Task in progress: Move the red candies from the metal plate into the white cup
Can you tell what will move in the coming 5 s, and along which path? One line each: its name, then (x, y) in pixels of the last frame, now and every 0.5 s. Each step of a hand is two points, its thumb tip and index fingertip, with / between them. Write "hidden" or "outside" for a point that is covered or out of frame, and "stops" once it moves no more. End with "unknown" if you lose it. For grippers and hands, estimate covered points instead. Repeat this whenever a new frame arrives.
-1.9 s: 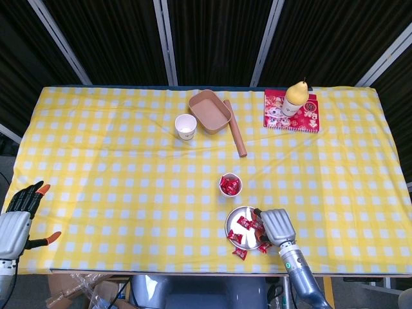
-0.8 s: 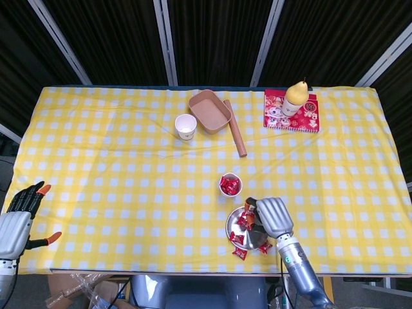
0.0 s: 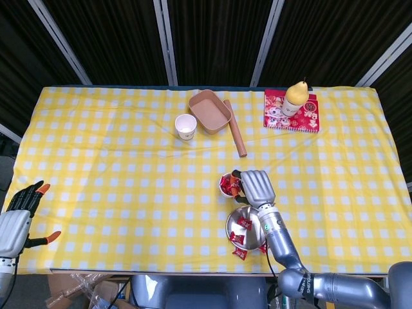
red wrapped candy: (237, 238) (237, 238) (237, 238) (237, 238) (237, 238) (237, 238) (236, 238) (237, 235) (239, 215) (236, 191) (234, 187)
right robot hand: (233, 188)/(232, 182) (232, 190)/(229, 173) (242, 212)/(238, 194) (240, 236)/(234, 220) (239, 243)/(233, 228) (240, 245)/(232, 233) (239, 242)/(234, 234) (240, 237)/(235, 232) (243, 218)/(238, 213) (239, 196)/(235, 189) (238, 189)/(235, 183)

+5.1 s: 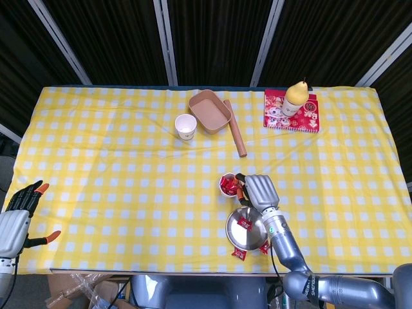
right robot hand: (238, 189)/(236, 183) (237, 193)/(232, 174) (245, 198)/(241, 176) (270, 210)/(266, 184) (301, 226)/(299, 192) (300, 250)/(295, 219) (279, 260)/(272, 239) (274, 257)/(269, 241) (274, 256)/(270, 241) (270, 256)/(267, 244) (268, 257)/(266, 245)

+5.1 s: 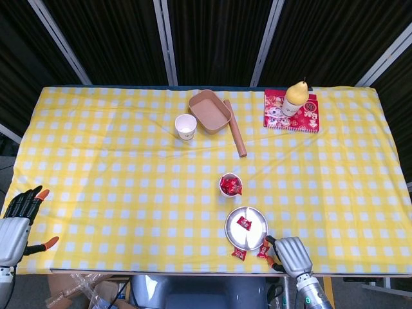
red wrapped candy: (263, 251) (262, 254) (262, 255) (261, 251) (259, 234) (248, 205) (238, 186) (234, 183) stops
right robot hand: (268, 257)/(265, 245) (267, 256)/(266, 249) (267, 255)/(267, 251) (267, 251)/(266, 247) (266, 234)/(265, 230) (255, 205)/(255, 201) (244, 186)/(244, 182) (240, 181)/(240, 178) (241, 183)/(240, 179) (243, 183)/(240, 178) (247, 189)/(243, 181)

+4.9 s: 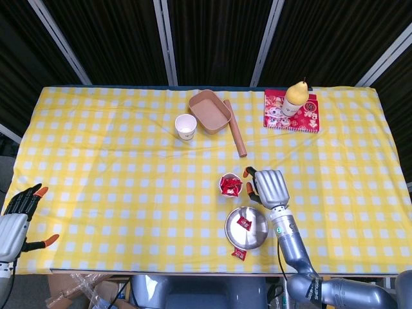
right robot hand: (248, 183)/(245, 176) (243, 209)/(238, 198) (250, 252)/(237, 233) (252, 261)/(236, 245) (252, 259)/(238, 243) (250, 263)/(236, 248) (248, 264)/(234, 250) (243, 264)/(232, 251) (244, 261)/(233, 248) (242, 258)/(236, 252) (245, 254)/(239, 248)

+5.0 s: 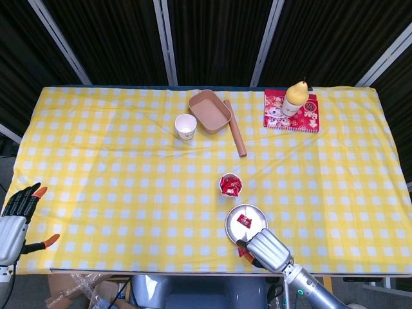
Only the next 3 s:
red wrapped candy: (244, 251) (246, 227) (239, 195) (236, 183) stops
right robot hand: (245, 254)/(239, 248) (248, 230)/(242, 222) (239, 198)/(236, 191) (234, 187)/(232, 180) (236, 187)/(230, 177) (243, 187)/(237, 166) (256, 185)/(250, 160)

